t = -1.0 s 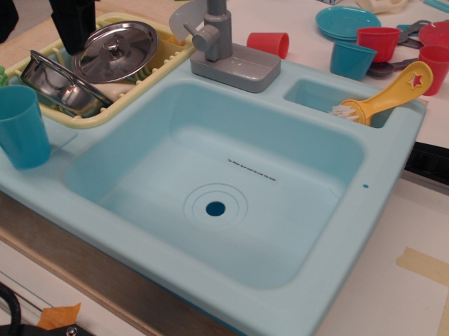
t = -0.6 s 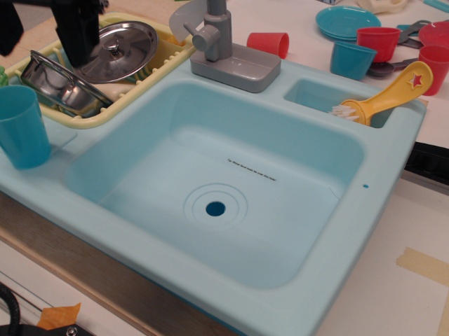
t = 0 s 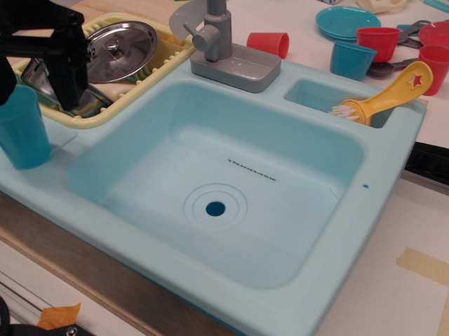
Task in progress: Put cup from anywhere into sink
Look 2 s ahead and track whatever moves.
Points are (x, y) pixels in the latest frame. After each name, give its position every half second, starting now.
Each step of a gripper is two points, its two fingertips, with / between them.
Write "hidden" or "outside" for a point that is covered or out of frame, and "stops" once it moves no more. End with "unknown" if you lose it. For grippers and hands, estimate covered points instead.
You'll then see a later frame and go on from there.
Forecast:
teal plastic cup: (20, 127) (20, 127) (20, 129) (40, 101) (126, 93)
black robot gripper: (69, 109)/(1, 104) (58, 132)/(0, 124) (44, 144)/(7, 129) (65, 116)/(29, 101) (154, 110)/(121, 91)

